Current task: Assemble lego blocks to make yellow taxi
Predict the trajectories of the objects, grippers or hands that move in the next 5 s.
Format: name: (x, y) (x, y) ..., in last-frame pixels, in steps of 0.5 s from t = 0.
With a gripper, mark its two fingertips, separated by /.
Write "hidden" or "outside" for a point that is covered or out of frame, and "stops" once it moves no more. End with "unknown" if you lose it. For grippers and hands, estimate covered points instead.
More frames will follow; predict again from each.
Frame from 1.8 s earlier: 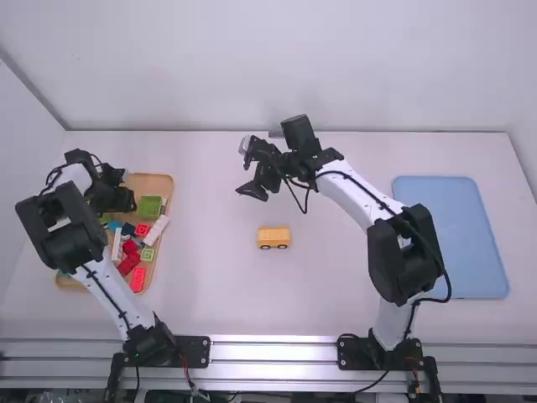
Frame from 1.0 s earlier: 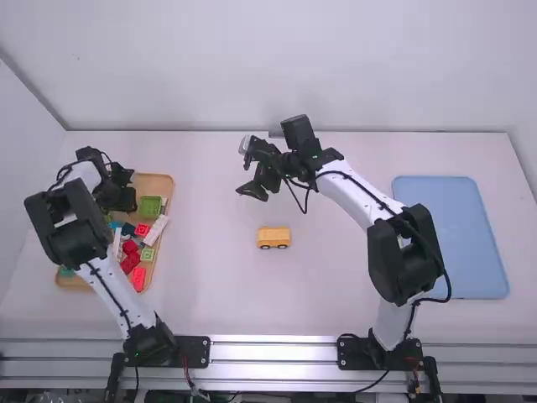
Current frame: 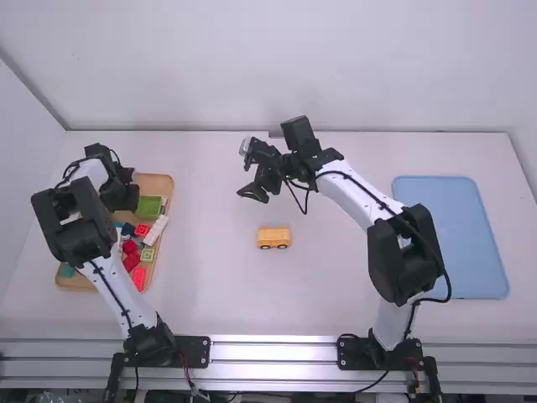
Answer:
yellow lego roof block: hidden hidden hidden (261, 178) (266, 176) (267, 177) (270, 180) (270, 184) (263, 188) (258, 187) (240, 190)
robot's left gripper: (128, 208)/(134, 208) (118, 184)/(125, 185) (220, 173)/(225, 176) (257, 172)/(262, 176) (261, 174)/(266, 177) (263, 175)/(269, 179) (256, 172)/(283, 192) (262, 172)/(274, 200) (271, 187)/(274, 199) (264, 197)/(268, 203) (232, 197)/(238, 203)
robot's right gripper: (239, 191)/(247, 161) (243, 177)/(255, 148) (253, 169)/(261, 143) (261, 178)/(268, 158) (263, 175)/(270, 163) (261, 174)/(267, 166) (262, 173)/(265, 168) (272, 178)/(270, 171) (262, 188)/(260, 180) (266, 188)/(265, 160) (285, 187)/(303, 170)

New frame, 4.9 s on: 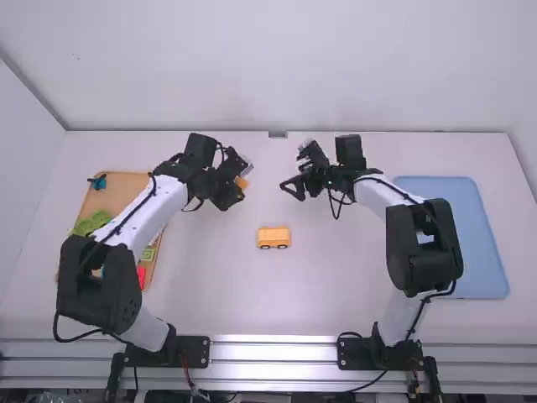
yellow lego roof block: (240, 185) (241, 213) (241, 236) (240, 237) (240, 237) (240, 237) (241, 238) (242, 237) (246, 233) (249, 230) (254, 229)
robot's left gripper: (236, 191)/(242, 197) (235, 226)/(235, 234) (234, 235)/(233, 244) (240, 227)/(236, 257) (234, 210)/(236, 241) (239, 227)/(243, 250) (240, 234)/(242, 247) (239, 236)/(241, 245) (237, 222)/(239, 231) (242, 221)/(243, 231) (257, 227)/(257, 237)
robot's right gripper: (281, 185)/(299, 168) (295, 184)/(317, 166) (296, 183)/(318, 166) (296, 183)/(318, 165) (296, 181)/(317, 163) (296, 184)/(318, 165) (296, 184)/(318, 165) (296, 184)/(318, 166) (295, 200)/(308, 178) (284, 206)/(296, 172) (292, 242)/(294, 210)

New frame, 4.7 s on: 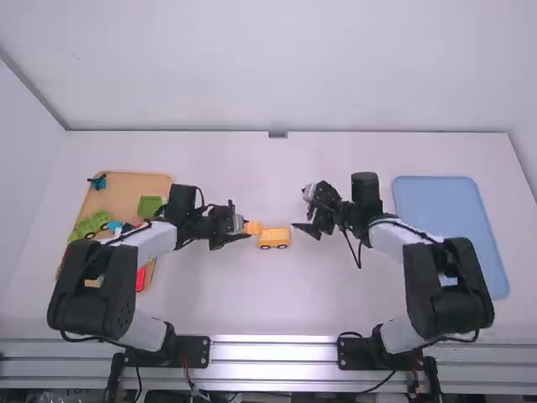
yellow lego roof block: (251, 228) (257, 230) (262, 231) (266, 232) (266, 232) (268, 232) (269, 232) (270, 232) (273, 231) stops
robot's left gripper: (249, 224)/(250, 235) (258, 223)/(259, 233) (263, 226)/(264, 236) (264, 227)/(264, 237) (264, 227)/(264, 237) (265, 227)/(265, 237) (271, 224)/(271, 233) (272, 228)/(273, 237) (273, 228)/(273, 238) (274, 224)/(275, 234) (274, 224)/(275, 233)
robot's right gripper: (292, 223)/(302, 191) (285, 250)/(285, 218) (275, 247)/(277, 216) (277, 249)/(279, 219) (273, 251)/(272, 221) (273, 245)/(273, 226) (273, 244)/(273, 226) stops

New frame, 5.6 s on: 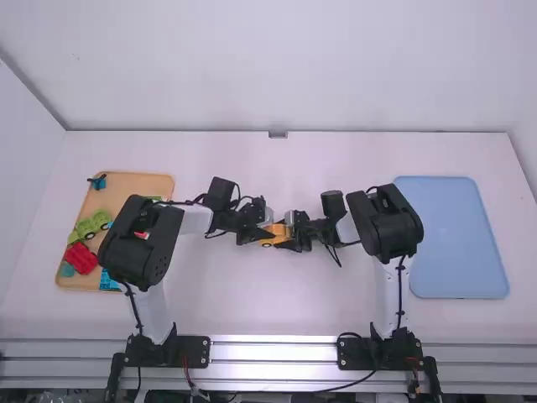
yellow lego car body with wheels: (274, 236) (274, 237) (274, 237) (275, 235) (311, 209) (351, 210) (391, 220) (431, 231) (440, 231) (442, 229) (444, 228)
yellow lego roof block: (274, 229) (274, 231) (274, 232) (275, 231) (311, 205) hidden hidden hidden hidden hidden (448, 224)
robot's left gripper: (274, 227)/(274, 236) (273, 230)/(274, 239) (272, 229)/(273, 241) (254, 211)/(259, 240) (238, 203)/(247, 231) (233, 203)/(244, 231) (233, 201)/(244, 228) (215, 197)/(237, 214) (189, 197)/(220, 206) (162, 185)/(200, 189) (147, 190)/(180, 193)
robot's right gripper: (274, 244)/(274, 226) (274, 245)/(274, 227) (273, 245)/(273, 227) (274, 244)/(274, 227) (303, 217)/(309, 202) (383, 194)/(399, 186) (432, 208)/(452, 210) (431, 218)/(464, 228) (424, 206)/(462, 212) (380, 181)/(421, 177) (380, 180)/(413, 180)

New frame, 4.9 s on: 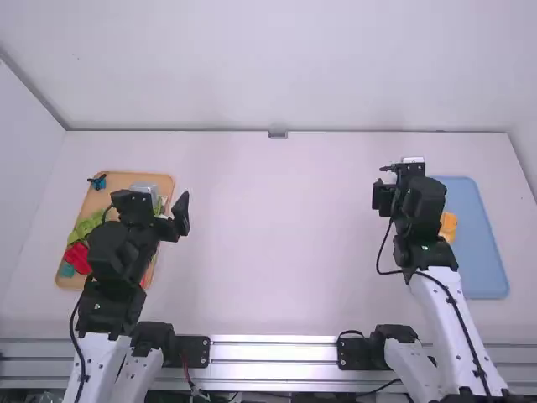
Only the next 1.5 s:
robot's left gripper: (151, 189)/(186, 193) (153, 213)/(174, 214) (169, 229)/(177, 230) (173, 230)/(173, 230)
robot's right gripper: (381, 179)/(418, 178) (376, 207)/(397, 207) (376, 237)/(383, 237) (383, 233)/(383, 233)

